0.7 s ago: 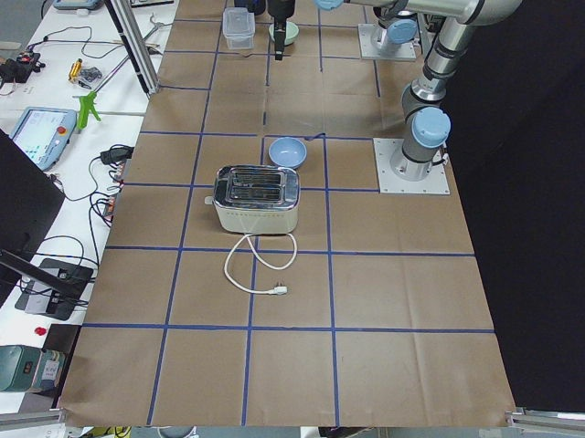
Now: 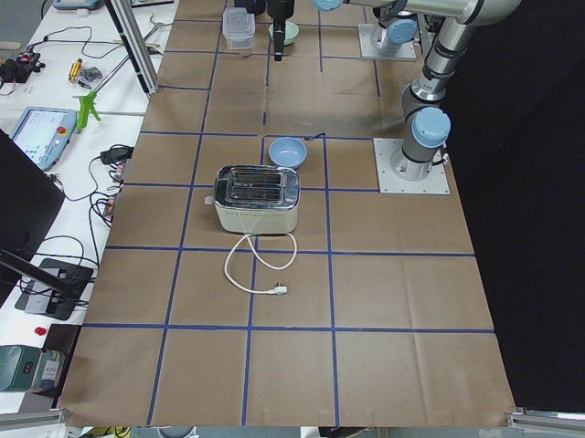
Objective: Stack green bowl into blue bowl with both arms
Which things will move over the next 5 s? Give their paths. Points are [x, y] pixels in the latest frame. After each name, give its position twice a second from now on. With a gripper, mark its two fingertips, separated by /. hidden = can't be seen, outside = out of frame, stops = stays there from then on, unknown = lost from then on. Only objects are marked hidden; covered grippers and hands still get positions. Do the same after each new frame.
blue bowl: [287, 152] [287, 152] [287, 152] [287, 152] [287, 152] [287, 151] [278, 138] [270, 109] [263, 80] [266, 84] [267, 84]
left gripper: [279, 60]/[279, 57] [280, 73]/[280, 69] [281, 85]/[281, 81] [284, 116]/[283, 112] [286, 142]/[285, 138] [287, 140]/[287, 137] [280, 127]/[280, 124] [274, 99]/[274, 97] [269, 71]/[270, 68] [273, 74]/[274, 72] [266, 66]/[268, 62]

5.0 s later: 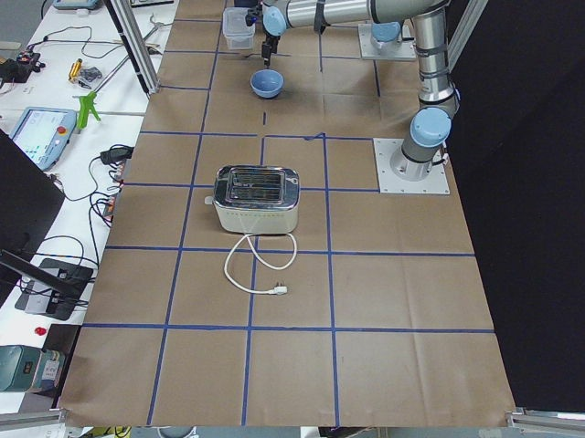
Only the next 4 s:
green bowl: hidden hidden hidden [264, 66] [265, 72] [267, 78] stops
left gripper: [266, 66]/[268, 62] [270, 64]/[271, 60] [274, 62]/[274, 59] stops

